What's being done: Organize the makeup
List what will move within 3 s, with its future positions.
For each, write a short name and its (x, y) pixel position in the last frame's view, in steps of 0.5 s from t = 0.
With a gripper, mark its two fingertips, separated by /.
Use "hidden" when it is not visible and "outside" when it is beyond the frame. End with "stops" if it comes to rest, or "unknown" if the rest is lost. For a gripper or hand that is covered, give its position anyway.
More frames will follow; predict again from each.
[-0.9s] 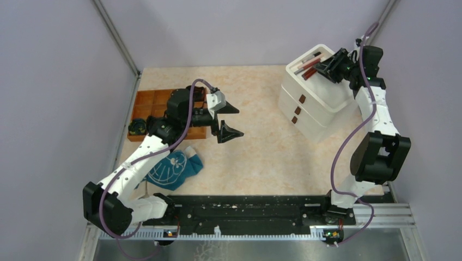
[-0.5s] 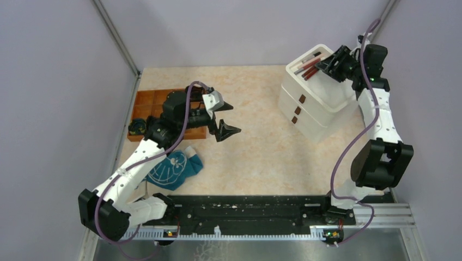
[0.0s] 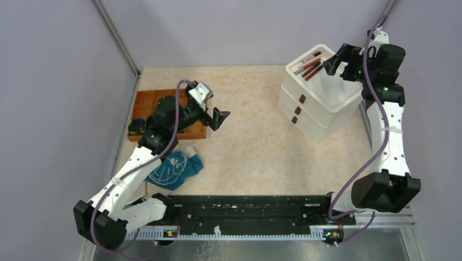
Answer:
robot's left gripper: (213, 95)/(229, 111) (185, 90)/(207, 98) (173, 89)/(196, 99) (165, 95)/(190, 106) (165, 107)/(188, 118) stops
robot's right gripper: (323, 63)/(344, 67) (321, 85)/(345, 83) (322, 99)/(348, 92) (323, 109)/(351, 98) (320, 118)/(347, 107) stops

